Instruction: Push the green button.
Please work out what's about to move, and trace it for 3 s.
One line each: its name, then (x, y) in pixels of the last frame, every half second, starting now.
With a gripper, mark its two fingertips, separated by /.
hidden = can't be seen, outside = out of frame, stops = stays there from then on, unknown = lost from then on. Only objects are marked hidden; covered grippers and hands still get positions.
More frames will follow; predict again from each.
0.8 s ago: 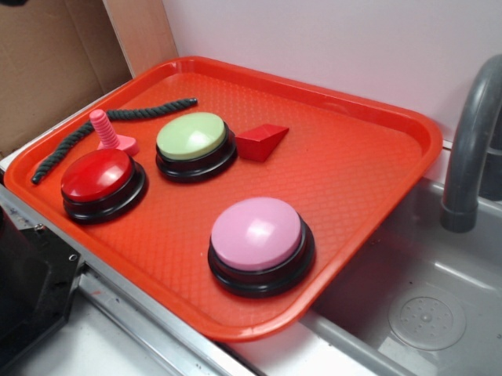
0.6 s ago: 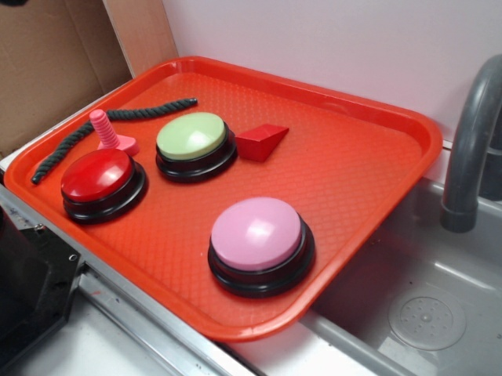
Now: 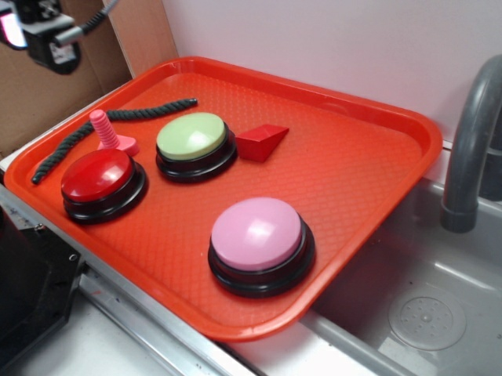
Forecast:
robot's right gripper: (34, 59)/(72, 76) (109, 78)/(147, 98) (160, 116)/(196, 138) (163, 128)/(200, 150) (128, 105)/(166, 128) (119, 81)/(163, 100) (120, 81)/(161, 100)

